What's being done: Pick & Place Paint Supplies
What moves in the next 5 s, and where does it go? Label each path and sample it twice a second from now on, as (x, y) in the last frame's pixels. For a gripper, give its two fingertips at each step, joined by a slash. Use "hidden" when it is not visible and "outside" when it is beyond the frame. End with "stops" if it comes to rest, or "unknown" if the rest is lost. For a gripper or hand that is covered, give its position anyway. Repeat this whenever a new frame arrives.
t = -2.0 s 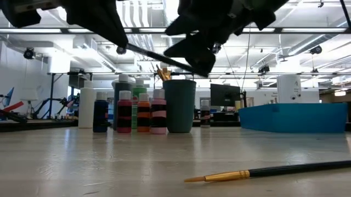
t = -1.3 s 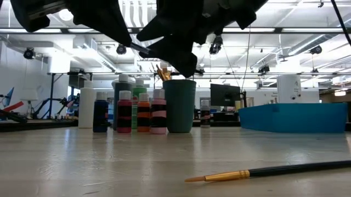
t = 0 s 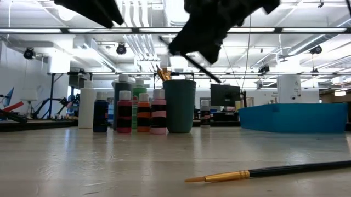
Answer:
black paintbrush: (190, 60) (184, 28) (173, 62) (175, 82) (172, 88) (168, 95) (167, 98) stops
robot's left gripper: (122, 24)/(113, 27) (126, 29)/(122, 26) (125, 30)/(123, 23) (126, 26)/(124, 20) (129, 17)/(126, 12) (129, 17)/(127, 12) (128, 19)/(126, 13) (132, 26)/(125, 17) (158, 33)/(153, 17) (131, 17)/(124, 4) (116, 21)/(109, 13)
robot's right gripper: (171, 50)/(171, 51) (179, 16)/(179, 16) (169, 49)/(170, 49) (171, 66)/(171, 66) (167, 75)/(168, 75) (167, 78)/(169, 79) (166, 62)/(169, 63) (206, 26)/(206, 26) (226, 16)/(225, 17) (229, 22)/(226, 27) (209, 67)/(194, 84)

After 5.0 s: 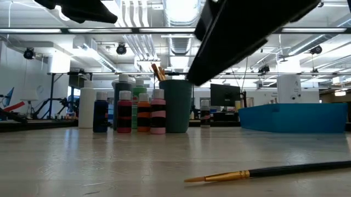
black and gold paintbrush: (279, 171) (279, 171) (279, 171) (277, 166) (270, 141) (262, 116) (223, 79) (184, 47) (175, 37) (177, 50) (169, 85)
robot's left gripper: (116, 21)/(109, 13) (111, 31)/(104, 24) (112, 29)/(105, 21) (112, 28)/(104, 21) (111, 27)/(103, 19) (111, 27)/(103, 19) (111, 27)/(103, 19) (112, 26)/(105, 19) (111, 31)/(104, 25) (111, 32)/(104, 26) (111, 33)/(103, 28)
robot's right gripper: (209, 67)/(194, 84) (204, 147)/(193, 144) (193, 189)/(185, 179) (186, 193)/(181, 185) (181, 174)/(181, 174) (171, 77)/(171, 77) (181, 19)/(181, 19) (183, 12)/(183, 12) outside (172, 18)/(172, 18) (162, 53)/(162, 53)

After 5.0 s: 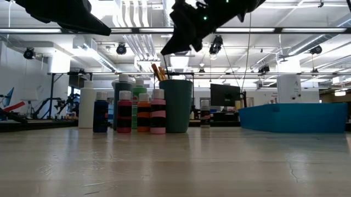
black and gold paintbrush: (169, 85) (171, 93) (172, 99) stops
robot's left gripper: (111, 33)/(103, 28) (110, 33)/(103, 28) (110, 33)/(103, 28) (109, 37)/(103, 34) (96, 33)/(99, 30) (90, 31)/(97, 30) (89, 37)/(97, 38) (83, 32)/(91, 32) (83, 32)/(91, 32) (84, 34)/(91, 34) (85, 36)/(91, 35)
robot's right gripper: (162, 53)/(162, 53) (165, 68)/(165, 68) (166, 72)/(166, 72) (179, 50)/(181, 53) (203, 43)/(206, 44) (220, 71)/(223, 74) (209, 78)/(213, 80) (204, 80)/(207, 82) (211, 90)/(214, 91) (210, 92)/(211, 93) (207, 97)/(208, 100)

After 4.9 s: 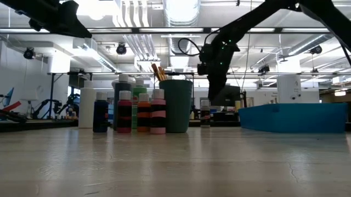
small black-striped paint bottle: (205, 114) (205, 114) (205, 114) (205, 114) (205, 114) (205, 114) (205, 114) (205, 113) (206, 111) (208, 106) (219, 96)
robot's right gripper: (209, 98)/(210, 100) (206, 98)/(207, 100) (205, 102)/(205, 104) (203, 102)/(204, 103) (203, 102)/(203, 103) (203, 105)/(203, 106) (202, 104)/(202, 105) (203, 105)/(203, 105) (202, 101)/(203, 101) (204, 97)/(204, 99) (213, 84)/(213, 86)

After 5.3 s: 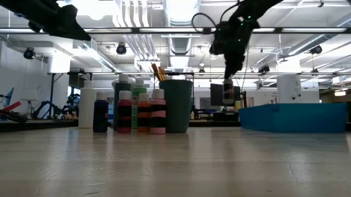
small black-striped paint bottle: (228, 89) (253, 87) (256, 95) (265, 104) (271, 107) (272, 108) (271, 107) (272, 109) (270, 111) stops
robot's right gripper: (225, 78)/(226, 80) (252, 73)/(253, 74) (251, 86)/(252, 88) (260, 96)/(262, 97) (266, 99)/(269, 99) (267, 99)/(270, 100) (266, 99)/(269, 100) (264, 99)/(269, 100) (263, 103)/(268, 103) (264, 103)/(268, 103) (261, 103)/(265, 103)

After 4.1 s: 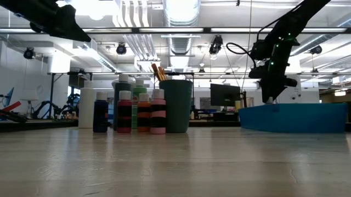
small black-striped paint bottle: (269, 111) (268, 111) (267, 111) (267, 112) (262, 112) (252, 109) (243, 108) (236, 109) (229, 110) (233, 113) (235, 114)
blue plastic bin: (293, 118) (293, 118) (293, 118) (293, 118) (293, 118) (291, 118) (282, 118) (269, 118) (257, 118) stops
robot's right gripper: (264, 103)/(268, 103) (263, 102)/(266, 103) (261, 103)/(265, 104) (261, 104)/(265, 104) (258, 104)/(261, 105) (246, 98)/(250, 99) (230, 100)/(233, 101) (212, 97)/(214, 99) (221, 101)/(224, 102) (231, 105)/(234, 105) (230, 105)/(233, 106)

